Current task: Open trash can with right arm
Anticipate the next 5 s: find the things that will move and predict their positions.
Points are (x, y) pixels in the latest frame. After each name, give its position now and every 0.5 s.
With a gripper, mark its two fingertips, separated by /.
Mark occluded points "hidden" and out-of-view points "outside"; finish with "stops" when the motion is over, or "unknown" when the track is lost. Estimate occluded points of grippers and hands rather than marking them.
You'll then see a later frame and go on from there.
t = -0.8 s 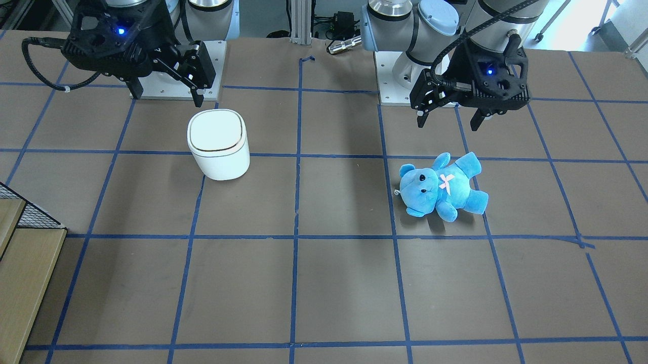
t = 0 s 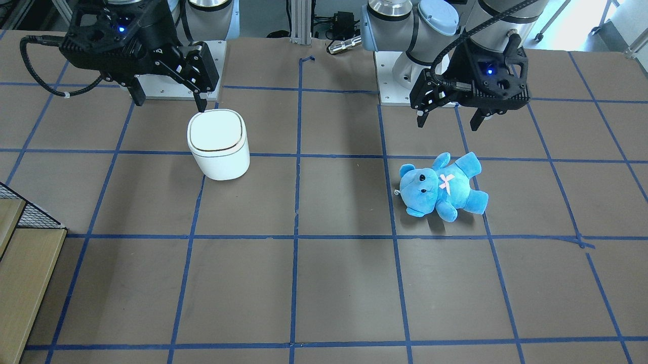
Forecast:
robot's right gripper: (201, 108)/(146, 102) (201, 108)/(147, 102) (199, 103)/(172, 100) (200, 111)/(200, 111) (205, 123)/(205, 123) (206, 125)/(206, 125) (206, 126)/(206, 126) (215, 129)/(189, 126) (217, 113)/(167, 110) (211, 108)/(158, 106) (205, 107)/(151, 103)

